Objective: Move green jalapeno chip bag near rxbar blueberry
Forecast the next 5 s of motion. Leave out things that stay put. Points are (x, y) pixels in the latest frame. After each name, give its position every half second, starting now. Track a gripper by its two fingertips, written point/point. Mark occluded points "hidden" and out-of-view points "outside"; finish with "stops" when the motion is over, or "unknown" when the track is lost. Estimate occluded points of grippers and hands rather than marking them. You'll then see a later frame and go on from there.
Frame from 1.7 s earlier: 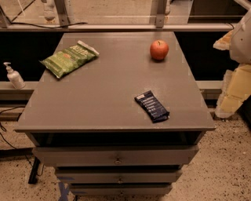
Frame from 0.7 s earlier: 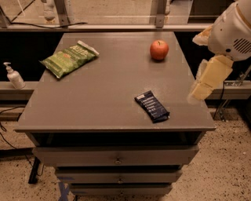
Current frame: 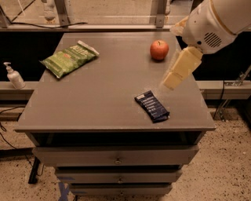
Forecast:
green jalapeno chip bag: (70, 59) (70, 59) (70, 59) (70, 59) (70, 59) (70, 59) (70, 59) (70, 59) (68, 58) (70, 57) (76, 54)
robot gripper with yellow fingers: (163, 88)/(171, 29) (158, 86)/(169, 28) (138, 81)/(152, 29) (112, 75)/(127, 31) (86, 68)/(102, 33) (77, 67)/(93, 36) (73, 65)/(88, 38) (72, 65)/(85, 42) (74, 65)/(82, 48) (78, 61)/(82, 52) (85, 55)/(88, 50)

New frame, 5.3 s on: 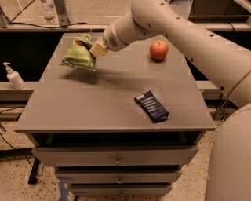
green jalapeno chip bag: (81, 53) (94, 63) (107, 73) (113, 76) (120, 80) (124, 83) (124, 83) (126, 83) stops
robot gripper with yellow fingers: (90, 51)/(93, 47) (103, 61)/(106, 56) (117, 71)/(120, 65) (123, 76)/(126, 71) (129, 82)/(132, 76) (133, 87)/(137, 79) (131, 92)/(139, 77) (126, 97)/(149, 68) (129, 98)/(154, 68) (143, 94)/(167, 70) (156, 91)/(179, 72)

